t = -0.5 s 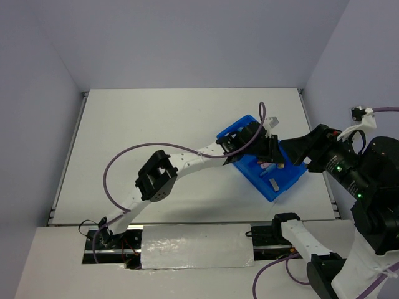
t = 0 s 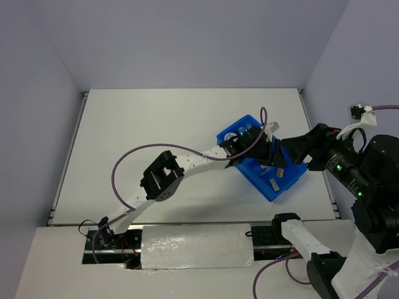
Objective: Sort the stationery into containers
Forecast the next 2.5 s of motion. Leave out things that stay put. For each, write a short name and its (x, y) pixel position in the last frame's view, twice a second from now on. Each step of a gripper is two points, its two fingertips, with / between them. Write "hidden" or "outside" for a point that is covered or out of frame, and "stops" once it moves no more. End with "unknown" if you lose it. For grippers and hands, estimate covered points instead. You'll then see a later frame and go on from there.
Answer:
robot's left gripper: (279, 164)/(287, 166) (265, 160)/(280, 163) (104, 87)/(133, 82) (45, 145)/(77, 133) (38, 150)/(70, 136) (37, 149)/(69, 134)
robot's right gripper: (281, 136)/(300, 138) (281, 133)/(300, 135) (298, 139)/(326, 142) (316, 155)/(347, 158) stops

